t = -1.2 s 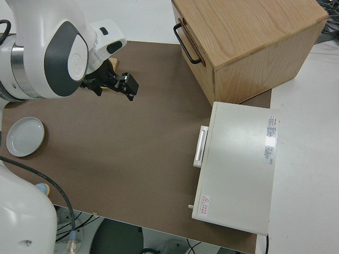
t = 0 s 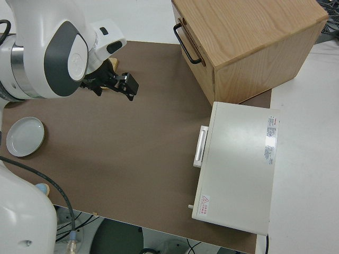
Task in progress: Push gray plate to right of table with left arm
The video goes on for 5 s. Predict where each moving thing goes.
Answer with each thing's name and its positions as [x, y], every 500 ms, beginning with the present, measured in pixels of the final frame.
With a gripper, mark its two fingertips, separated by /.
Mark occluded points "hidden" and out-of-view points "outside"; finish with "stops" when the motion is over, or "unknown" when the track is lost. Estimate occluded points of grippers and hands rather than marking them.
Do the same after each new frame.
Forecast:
gray plate: [25, 137] [25, 137] [25, 137] [25, 137] [25, 137] [25, 137] [25, 137] [25, 137] [31, 137] [38, 138] [45, 139]
left gripper: outside outside outside outside [4, 131]/[0, 139] [8, 135]/[1, 142] [10, 137]/[4, 141] [11, 138]/[7, 140] [16, 139]/[13, 141] [23, 141]/[20, 142] [30, 142]/[27, 143]

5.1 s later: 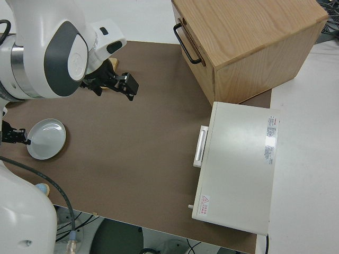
gray plate: [46, 139] [62, 144] [77, 147] [91, 150] [101, 151] [105, 152] [108, 153] stops
left gripper: [31, 142]/[28, 143] [46, 148]/[43, 149] [60, 152]/[58, 153] [74, 153]/[71, 155] [84, 154]/[80, 156] [90, 152]/[81, 157] [95, 151]/[82, 157] outside outside outside outside

